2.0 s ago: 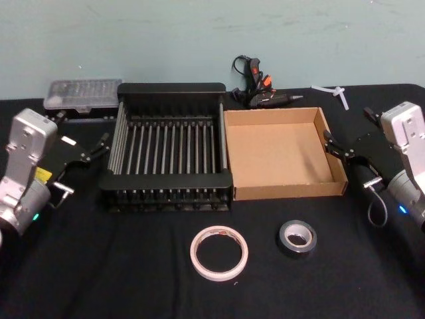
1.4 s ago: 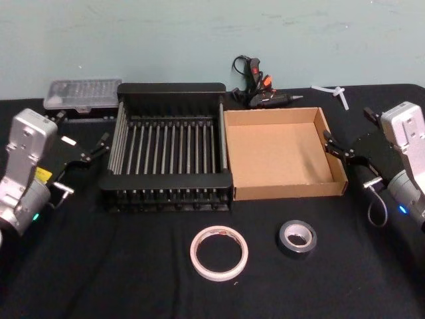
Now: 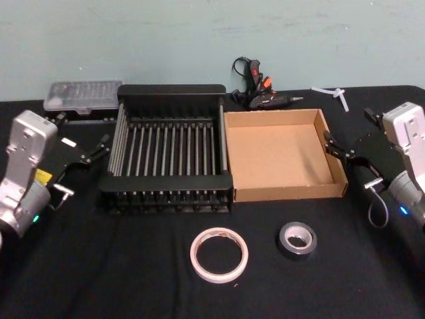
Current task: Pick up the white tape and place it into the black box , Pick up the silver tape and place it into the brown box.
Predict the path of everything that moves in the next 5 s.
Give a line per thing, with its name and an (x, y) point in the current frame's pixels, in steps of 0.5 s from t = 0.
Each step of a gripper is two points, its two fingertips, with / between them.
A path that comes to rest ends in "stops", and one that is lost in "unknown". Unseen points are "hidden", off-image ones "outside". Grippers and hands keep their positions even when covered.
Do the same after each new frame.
robot's right gripper: (327, 127)/(366, 108) (325, 130)/(363, 111) (320, 150)/(358, 131) (309, 184)/(346, 163) (301, 210)/(337, 191) (296, 223)/(330, 203) (294, 226)/(328, 207) (293, 226)/(327, 207) (295, 224)/(324, 208) (304, 220)/(316, 213) (308, 218)/(314, 215)

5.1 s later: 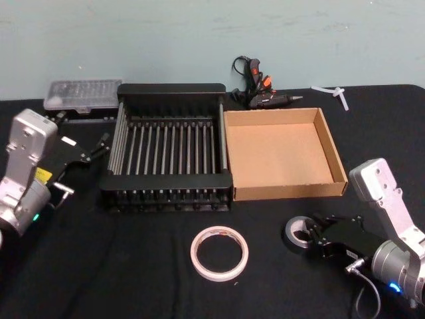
silver tape roll: (301, 234) (299, 223) (303, 183) (302, 151) (299, 136) (294, 144) (293, 148) (293, 153) (293, 158) stops
robot's right gripper: (308, 218)/(314, 215) (308, 206)/(313, 203) (312, 164)/(318, 161) (315, 123)/(321, 119) (303, 112)/(308, 108) (298, 126)/(303, 123) (298, 132)/(303, 129) (294, 133)/(306, 126) (287, 137)/(312, 122) (284, 139)/(316, 120) (285, 141)/(318, 123)

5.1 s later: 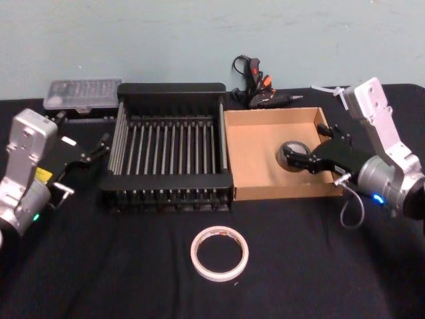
white tape roll: (219, 254) (219, 254) (219, 254) (219, 254) (219, 254) (219, 254) (219, 254) (219, 254) (219, 254) (219, 254) (224, 262)
robot's right gripper: (285, 145)/(317, 126) (273, 181)/(303, 157) (253, 221)/(280, 193) (233, 232)/(260, 203) (223, 241)/(249, 211) (221, 246)/(246, 217) (221, 249)/(247, 220) (221, 249)/(247, 220) (221, 248)/(246, 220) (226, 242)/(241, 225) (233, 236)/(237, 232)

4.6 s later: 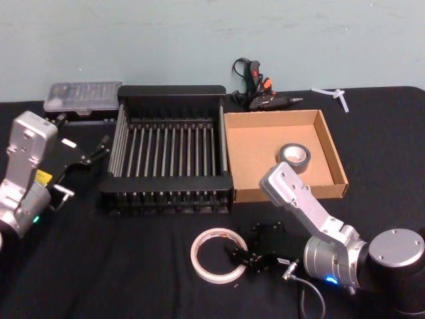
white tape roll: (219, 254) (225, 264) (225, 261) (227, 249) (231, 218) (231, 175) (223, 134) (207, 120) (198, 126) (189, 133) (185, 144)
robot's right gripper: (228, 240)/(240, 227) (234, 236)/(237, 232) (234, 236)/(237, 232) (236, 222)/(239, 219) (241, 191)/(244, 187) (246, 145)/(249, 141) (235, 107)/(238, 104) (214, 95)/(217, 92) (193, 103)/(196, 100) (192, 114)/(195, 111) (191, 115)/(195, 111)

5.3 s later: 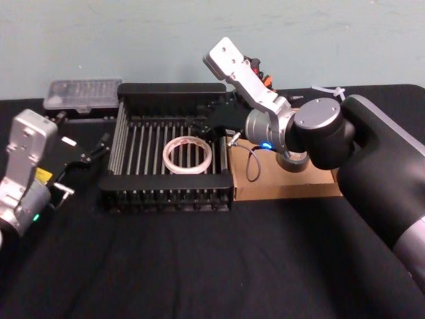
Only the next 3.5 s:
robot's right gripper: (187, 118)/(197, 107) (181, 124)/(203, 101) (192, 119)/(218, 93) (236, 121)/(266, 96) (269, 135)/(302, 113) (279, 137)/(313, 113) (281, 141)/(314, 117) (281, 141)/(314, 117)

